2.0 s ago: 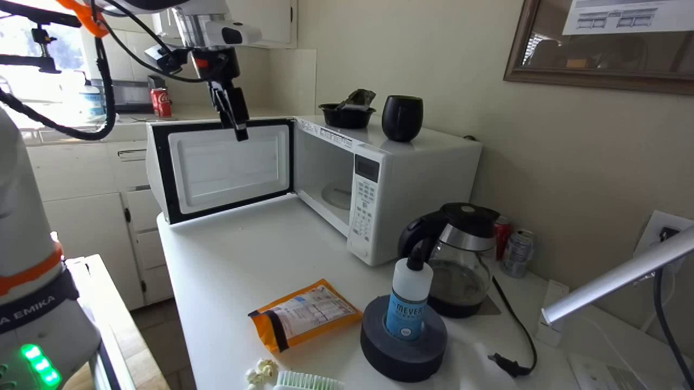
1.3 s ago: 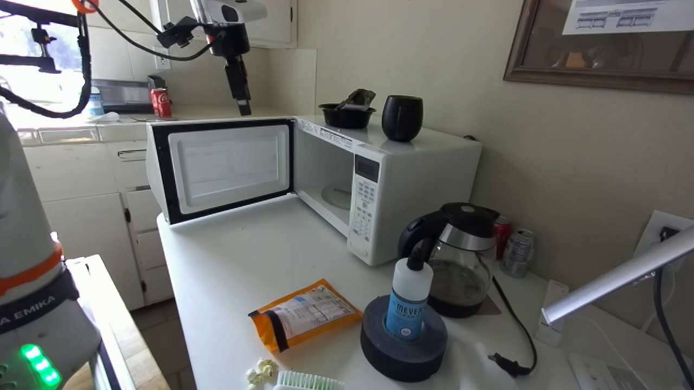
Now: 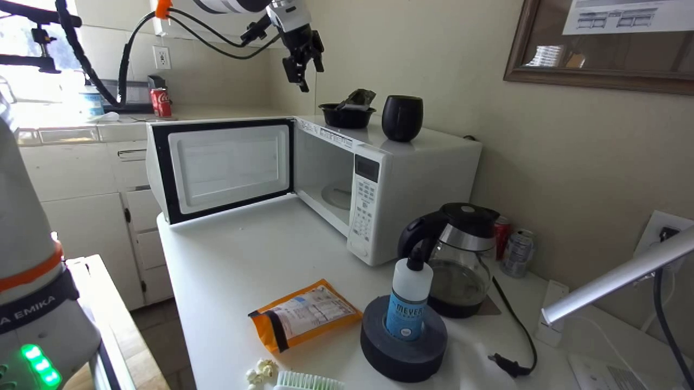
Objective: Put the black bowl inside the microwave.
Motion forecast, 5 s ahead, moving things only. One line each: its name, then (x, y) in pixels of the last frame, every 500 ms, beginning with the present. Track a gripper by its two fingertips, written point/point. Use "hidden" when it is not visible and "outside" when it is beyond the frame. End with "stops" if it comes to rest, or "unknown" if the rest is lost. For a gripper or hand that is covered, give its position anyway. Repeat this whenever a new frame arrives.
gripper: (307, 91)/(320, 72) (305, 106)/(321, 89) (303, 107)/(322, 91) (308, 103)/(327, 92) (317, 111)/(327, 106) (321, 110)/(331, 105) (328, 110)/(330, 109) (325, 101)/(327, 100) (324, 97)/(326, 96) (328, 111)/(334, 107) (325, 115)/(339, 107)

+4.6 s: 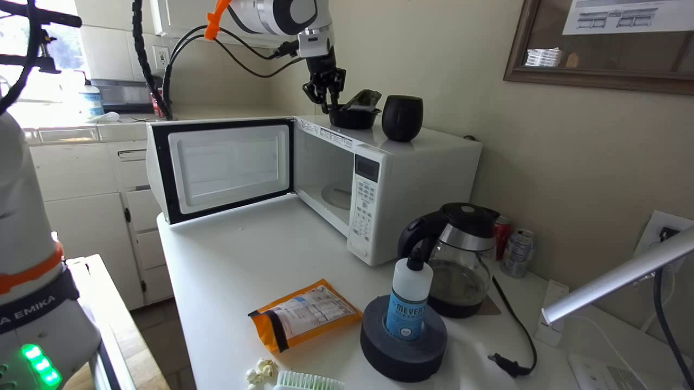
black bowl: (352, 115) (352, 115) (351, 114) (339, 108) (318, 110) (300, 121) (281, 132) (288, 153) (304, 178) (311, 186) (318, 183)
gripper: (327, 113)/(335, 108) (326, 116)/(338, 109) (332, 113)/(334, 111) (320, 98)/(322, 97) (292, 97)/(294, 95) (263, 105)/(265, 104) (249, 119)/(251, 117) (257, 144)/(259, 143) (279, 167)/(281, 166) (286, 176)/(288, 175) (290, 176)/(292, 174)

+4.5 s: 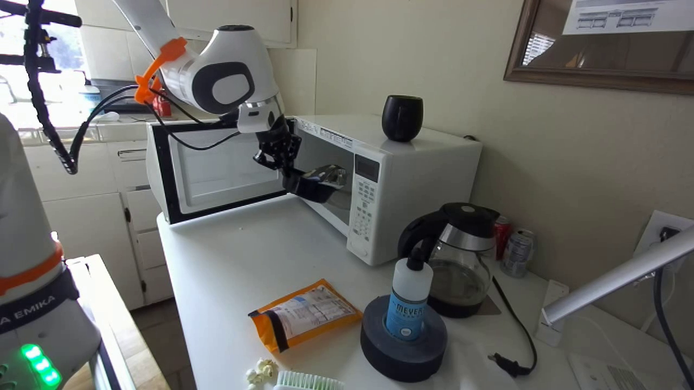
black bowl: (311, 186) (318, 183) (324, 183) (330, 183) (334, 182) (342, 180) (349, 179) (351, 182) stops
gripper: (286, 176)/(288, 174) (291, 176)/(293, 174) (305, 177)/(307, 176) (310, 182)/(311, 180) (314, 182)/(315, 181) (324, 180)/(325, 178) (332, 178)/(333, 177) (336, 182)/(338, 180) (338, 184)/(339, 183) (337, 188)/(340, 184) (328, 187)/(339, 172)

